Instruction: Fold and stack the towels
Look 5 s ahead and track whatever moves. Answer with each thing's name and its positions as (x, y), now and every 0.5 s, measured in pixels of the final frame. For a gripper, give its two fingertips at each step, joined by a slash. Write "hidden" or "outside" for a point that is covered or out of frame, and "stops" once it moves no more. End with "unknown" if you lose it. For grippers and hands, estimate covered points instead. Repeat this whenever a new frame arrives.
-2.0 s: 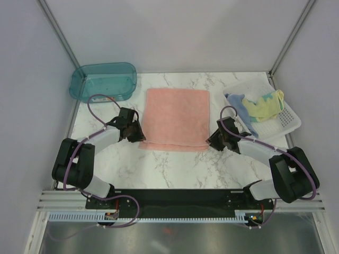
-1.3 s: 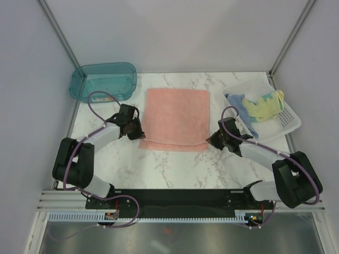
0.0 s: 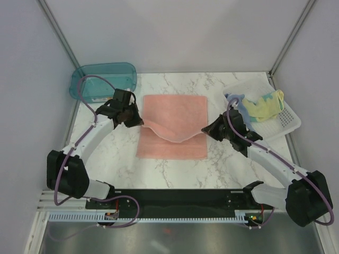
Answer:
pink towel: (174, 125) (173, 130) stops
robot's left gripper: (142, 123)/(142, 123) (136, 149)/(136, 149) (138, 156)/(138, 156) (132, 160)/(141, 157) (137, 111)/(148, 109) (143, 96)/(153, 97) (147, 98)/(155, 102) (145, 90)/(152, 94) (144, 97)/(151, 101) (141, 97)/(148, 101) (141, 100)/(148, 103)
robot's right gripper: (203, 130)/(203, 130) (207, 147)/(207, 147) (206, 159)/(206, 159) (207, 158)/(209, 159) (194, 113)/(201, 115) (197, 96)/(205, 94) (199, 105)/(206, 102) (202, 105)/(206, 103) (201, 104)/(206, 101) (201, 103)/(204, 102) (201, 102)/(203, 101)

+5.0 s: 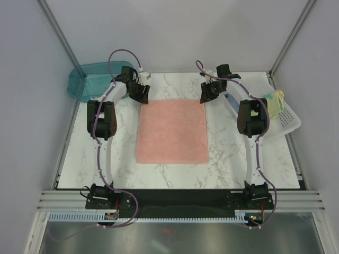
pink towel: (173, 132) (173, 132) (173, 132) (173, 131) (173, 131) (173, 131) (173, 131) (173, 131) (173, 132) (174, 134) (173, 139)
robot's left gripper: (141, 100)/(148, 103) (144, 99)/(146, 100) (146, 98)/(146, 98) (144, 93)/(146, 93) (140, 99)/(146, 100) (142, 98)/(146, 99) (141, 100)/(146, 101) (144, 102)/(144, 102) (144, 99)/(144, 99) (144, 104)/(144, 104) (139, 117)/(139, 117)
robot's right gripper: (201, 102)/(203, 101) (201, 102)/(201, 102) (201, 101)/(201, 101) (201, 98)/(201, 98) (200, 98)/(200, 98) (200, 99)/(200, 99) (200, 99)/(200, 99) (201, 99)/(201, 99) (203, 100)/(203, 100) (206, 104)/(206, 104) (204, 122)/(204, 122)

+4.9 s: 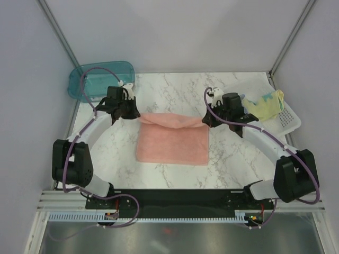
pink towel: (173, 138) (173, 144) (174, 147) stops
robot's left gripper: (139, 115)/(139, 115) (137, 129)/(137, 129) (139, 141)/(139, 141) (131, 152)/(139, 150) (129, 147)/(139, 144) (131, 144)/(137, 142) (129, 132)/(137, 129) (136, 151)/(144, 148) (137, 157)/(144, 154) (140, 154)/(141, 154) (139, 151)/(139, 151)
robot's right gripper: (203, 120)/(203, 120) (207, 136)/(207, 136) (208, 154)/(208, 154) (206, 156)/(211, 157) (207, 151)/(215, 154) (204, 141)/(210, 143) (207, 129)/(215, 132) (209, 151)/(216, 157) (209, 155)/(215, 161) (210, 156)/(211, 158) (209, 156)/(209, 156)

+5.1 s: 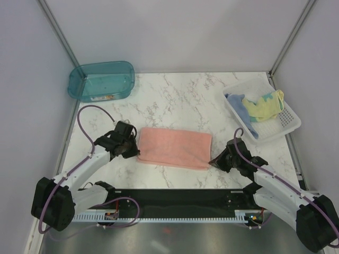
pink towel: (175, 148) (175, 150) (174, 151) (173, 151) (173, 151) (173, 151) (173, 151) (179, 151) (177, 126) (160, 97) (134, 80)
robot's left gripper: (139, 153)/(139, 153) (130, 150)/(137, 147) (145, 140)/(151, 139) (135, 137)/(145, 135) (136, 150)/(146, 148) (139, 150)/(147, 149) (138, 147)/(147, 145) (150, 146)/(150, 146) (158, 107)/(158, 107) (141, 83)/(141, 83) (110, 70)/(110, 70)
robot's right gripper: (210, 163)/(210, 163) (208, 159)/(213, 163) (197, 158)/(198, 159) (195, 153)/(197, 153) (190, 135)/(197, 136) (190, 136)/(200, 136) (190, 135)/(200, 135) (190, 135)/(200, 135) (189, 128)/(200, 128) (190, 122)/(202, 123) (191, 120)/(204, 121)

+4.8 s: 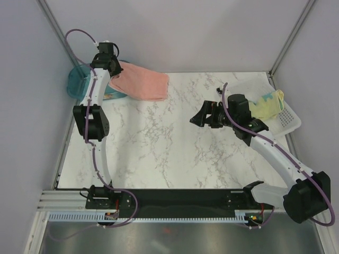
pink towel: (139, 82) (123, 75) (119, 76) (105, 81) (103, 81) stops
yellow and teal towel: (265, 107) (265, 107) (265, 107) (265, 107) (265, 107) (265, 107) (265, 107) (265, 107) (265, 107) (249, 108) (222, 108)
robot's left gripper: (119, 72)/(119, 72) (99, 75)/(99, 75) (93, 78)/(93, 78) (81, 82)/(81, 81) (79, 82)/(91, 77) (97, 78)/(112, 74) (143, 90)/(160, 91) (155, 124)/(169, 130) (152, 133)/(165, 139) stops
robot's right gripper: (191, 120)/(203, 121) (193, 119)/(206, 120) (194, 119)/(207, 120) (194, 120)/(207, 121) (195, 120)/(208, 121) (197, 120)/(210, 121) (216, 101)/(232, 108) (246, 92)/(261, 100) (262, 100)/(274, 110) (255, 108)/(261, 113) (273, 78)/(273, 78)

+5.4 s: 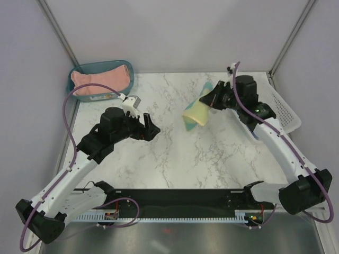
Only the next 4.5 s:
yellow and teal towel: (198, 108) (193, 144) (198, 150) (198, 150) (198, 150) (199, 150) (200, 151) (202, 154) (206, 155) (208, 154)
robot's left gripper: (145, 125)/(159, 129) (141, 137)/(156, 137) (148, 151)/(159, 150) (131, 137)/(142, 136) (120, 140)/(132, 139) (116, 141)/(128, 138) (118, 142)/(131, 139) (143, 137)/(154, 135) (155, 130)/(166, 136) (173, 136)/(178, 144)
robot's right gripper: (202, 99)/(202, 99) (210, 147)/(212, 147) (205, 132)/(211, 132) (168, 159)/(174, 157) (164, 164)/(170, 162) (166, 162)/(172, 160) (171, 163)/(171, 163) (185, 148)/(185, 148) (199, 140)/(199, 140) (210, 126)/(210, 126)

